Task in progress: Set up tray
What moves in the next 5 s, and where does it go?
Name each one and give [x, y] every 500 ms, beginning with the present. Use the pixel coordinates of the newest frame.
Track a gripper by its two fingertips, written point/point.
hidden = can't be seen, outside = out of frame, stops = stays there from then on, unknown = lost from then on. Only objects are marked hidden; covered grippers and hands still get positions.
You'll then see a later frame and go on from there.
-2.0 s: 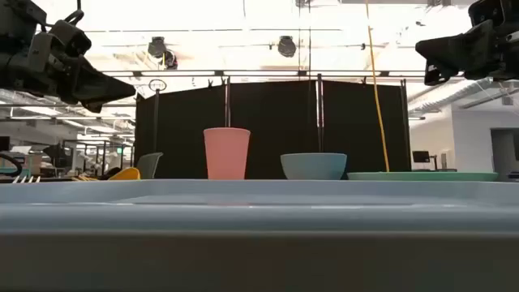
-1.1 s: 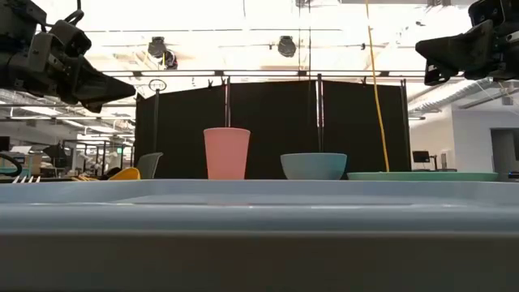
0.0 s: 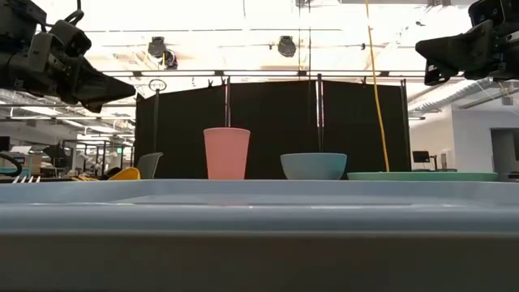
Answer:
robot's right gripper: [420, 51]/[420, 51] [420, 52]/[420, 52] [420, 51]/[420, 51] [420, 51]/[420, 51] [417, 27]/[417, 27] [385, 51]/[385, 51] [450, 108]/[436, 107] [475, 144]/[458, 139] [479, 160]/[462, 154] [465, 177]/[450, 171] [449, 187]/[440, 184]

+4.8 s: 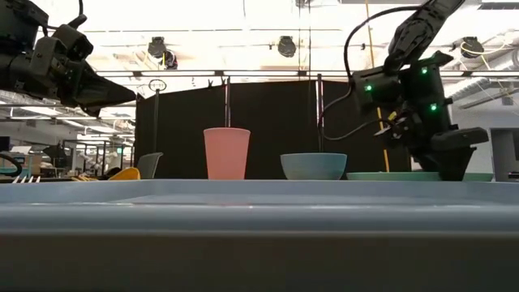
green plate: [419, 178] [412, 177] [406, 145] [393, 109] [370, 103] [388, 112] [408, 126] [430, 142] [446, 163] [456, 176] [456, 176]
robot's right gripper: [453, 186]/[439, 182] [441, 182]/[440, 181] [448, 149]/[448, 149] [418, 98]/[418, 98] [420, 92]/[420, 92] [484, 109]/[484, 109] outside outside outside outside outside

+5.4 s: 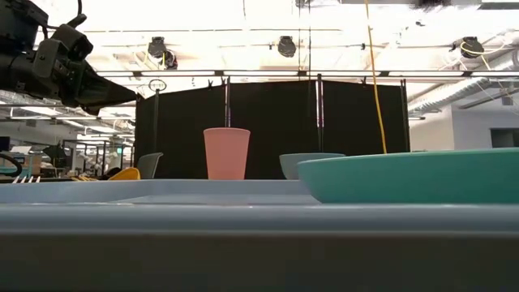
blue bowl: [312, 167] [312, 167] [312, 167] [312, 167] [312, 167] [312, 167] [312, 167] [328, 143] [378, 75] [435, 47] [468, 90]
robot's right gripper: outside/[412, 10] [318, 30]/[321, 40] [318, 81]/[326, 83] [318, 112]/[334, 114] [321, 146]/[336, 146] [326, 164]/[339, 163] [330, 168]/[337, 167] [341, 149]/[341, 149] [375, 78]/[375, 78] [410, 48]/[410, 48] [423, 121]/[423, 121]

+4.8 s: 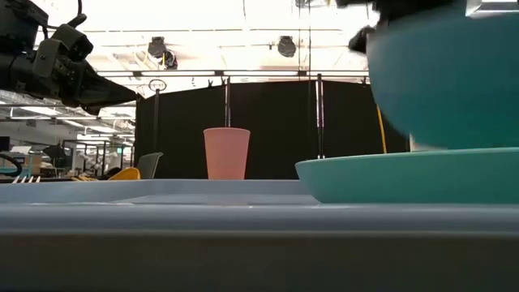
blue bowl: [462, 81] [476, 104] [482, 109] [481, 112] stops
robot's left gripper: [138, 96]/[136, 94] [138, 96]/[136, 94] [138, 96]/[136, 94] [137, 98]/[136, 96] [137, 98]/[136, 96] [136, 98]/[135, 96] [137, 97]/[135, 95] [150, 90]/[150, 87] [209, 103]/[209, 103] [243, 109]/[237, 106] [237, 151]/[229, 149]
robot's right gripper: [412, 95]/[412, 95] [425, 125]/[425, 125] [427, 149]/[426, 149] [433, 136]/[414, 143] [413, 51]/[388, 68] [385, 22]/[385, 22] [388, 55]/[388, 55] [388, 74]/[388, 74] [388, 70]/[388, 70] [392, 76]/[392, 76] [392, 75]/[392, 75]

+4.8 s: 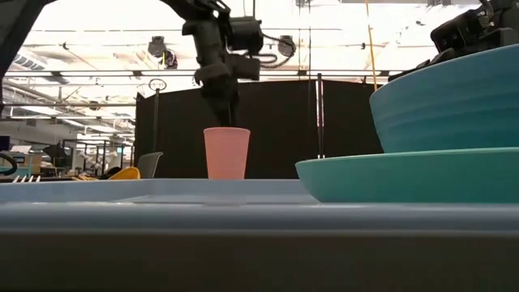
pink cup: [226, 154] [223, 153] [220, 153] [231, 101] [234, 79] [236, 107] [239, 145] [253, 146] [264, 147] stops
robot's left gripper: [239, 134]/[232, 130] [233, 167]/[223, 167] [230, 166]/[230, 166] [244, 112]/[244, 112] [263, 82]/[263, 82] [256, 143]/[256, 143] [263, 154]/[263, 154] [274, 158]/[274, 158] [288, 159]/[280, 160] [272, 109]/[256, 108] [239, 27]/[230, 20]

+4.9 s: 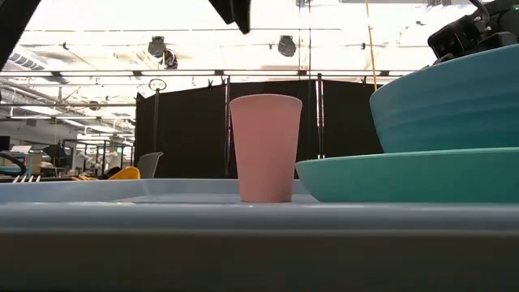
yellow napkin: [115, 177] [115, 177] [115, 177] [115, 177] [115, 177] [125, 169] [142, 156] [151, 142] [148, 113] [135, 45] [118, 54]
robot's left gripper: [248, 35]/[232, 26] [186, 107]/[184, 111] [162, 154]/[155, 158] [172, 164]/[151, 175] [166, 190]/[143, 204] [162, 199]/[154, 204] [163, 181]/[162, 181] [187, 104]/[186, 105] [184, 70]/[183, 70] outside outside

